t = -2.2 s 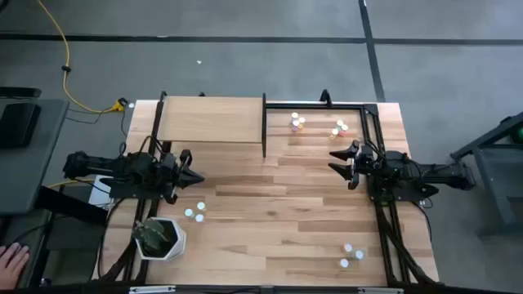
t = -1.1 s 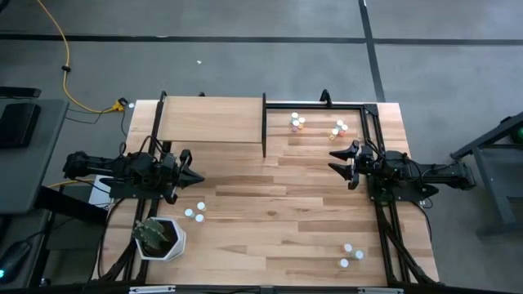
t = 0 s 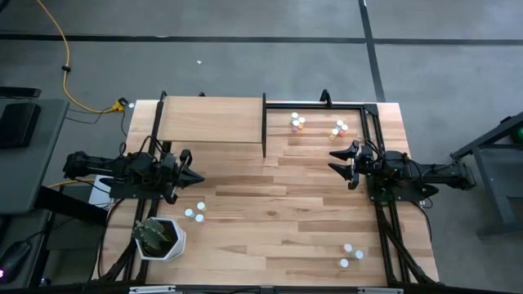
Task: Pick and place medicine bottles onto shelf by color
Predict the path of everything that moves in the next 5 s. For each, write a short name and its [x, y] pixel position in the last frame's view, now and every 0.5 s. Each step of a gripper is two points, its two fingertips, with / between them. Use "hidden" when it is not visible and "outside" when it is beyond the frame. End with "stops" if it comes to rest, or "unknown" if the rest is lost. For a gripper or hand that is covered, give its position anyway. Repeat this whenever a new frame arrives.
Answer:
robot's left gripper: [204, 180]/[204, 180] [204, 180]/[204, 180] [204, 180]/[204, 180] [204, 180]/[204, 180] [204, 180]/[204, 180] [204, 180]/[204, 180] [204, 180]/[204, 180] [204, 180]/[204, 180] [204, 180]/[204, 180] [203, 170]/[203, 170] [207, 146]/[208, 151]
robot's right gripper: [328, 163]/[329, 154] [328, 163]/[329, 154] [328, 163]/[328, 154] [328, 163]/[329, 154] [328, 163]/[329, 154] [328, 163]/[329, 154] [328, 163]/[329, 154] [336, 141]/[339, 135] [332, 134]/[340, 128] [336, 135]/[347, 131] [331, 134]/[341, 130]

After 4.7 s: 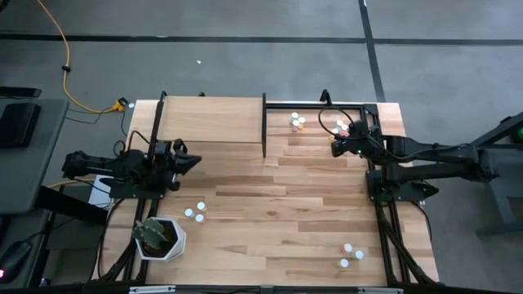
yellow medicine bottle: [333, 134] hidden hidden hidden hidden hidden hidden [301, 130] hidden hidden hidden
robot's left gripper: [202, 159]/[201, 159] [210, 140]/[214, 148] [215, 146]/[218, 155] stops
robot's right gripper: [335, 134]/[346, 130] [331, 131]/[341, 128] [330, 130]/[340, 127] [328, 132]/[339, 130] [328, 133]/[338, 130] [329, 133]/[337, 130] [331, 132]/[335, 131] [308, 129]/[311, 126] [271, 112]/[274, 107] [252, 110]/[254, 105] [256, 106]/[258, 101]

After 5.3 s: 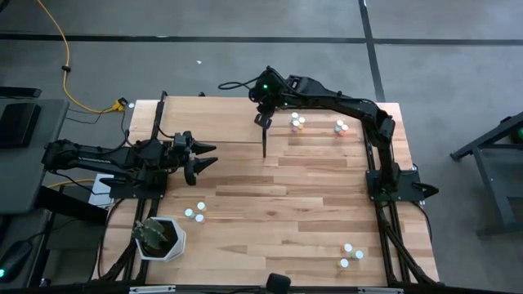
robot's right gripper: [258, 108]/[260, 103] [258, 110]/[260, 104] [256, 108]/[259, 102] [258, 104]/[264, 93] [288, 115]/[292, 102] [312, 134]/[317, 122] [314, 130]/[321, 120] [301, 120]/[311, 114] [299, 118]/[309, 115] stops

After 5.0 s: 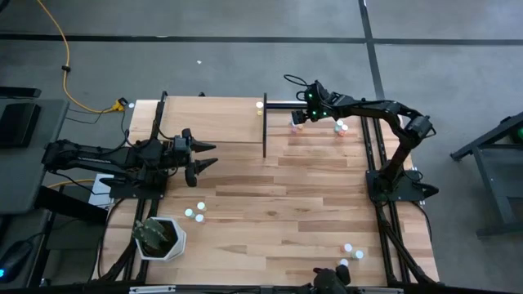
yellow medicine bottle: [301, 123] [301, 123] [301, 123] [301, 123] hidden hidden [289, 107] [260, 118] stops
robot's right gripper: [296, 118]/[306, 116] [298, 120]/[308, 118] [301, 120]/[311, 117] [303, 120]/[310, 117] [303, 121]/[308, 120] [307, 113]/[311, 111] [288, 107]/[291, 102] [258, 119]/[260, 114] stops

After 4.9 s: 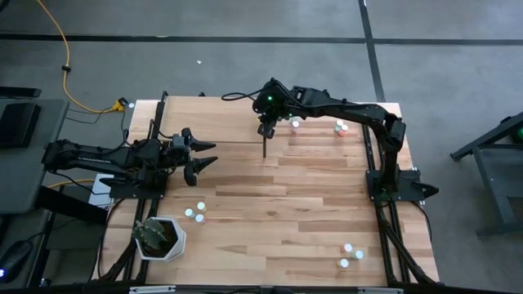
robot's left gripper: [216, 146]/[218, 157] [216, 146]/[218, 157] [216, 146]/[218, 157] [216, 146]/[218, 158] [216, 147]/[217, 159] [216, 145]/[217, 157] [216, 145]/[217, 158] [222, 164]/[224, 176] [211, 188]/[216, 201] [196, 193]/[206, 202] [197, 200]/[207, 209]
robot's right gripper: [259, 117]/[261, 112] [258, 118]/[261, 111] [262, 117]/[265, 110] [291, 129]/[293, 122] [310, 143]/[311, 136] [314, 145]/[314, 137] [314, 145]/[314, 137] [314, 144]/[315, 137] stops

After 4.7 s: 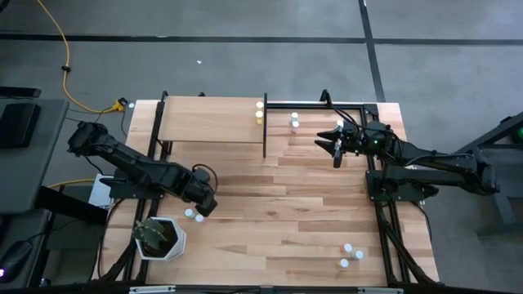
robot's left gripper: [195, 194]/[205, 203] [197, 201]/[206, 210] [198, 201]/[207, 210] [199, 203]/[204, 209] [199, 205]/[203, 209] [204, 200]/[207, 204] [234, 152]/[238, 158] [252, 130]/[254, 135] stops
robot's right gripper: [314, 140]/[316, 134] [314, 140]/[316, 134] [314, 140]/[316, 134] [314, 140]/[316, 134] [314, 141]/[316, 135] [314, 141]/[316, 135] [314, 140]/[316, 135] [310, 140]/[312, 134] [291, 140]/[291, 136] [269, 139]/[269, 139] [264, 136]/[264, 136]

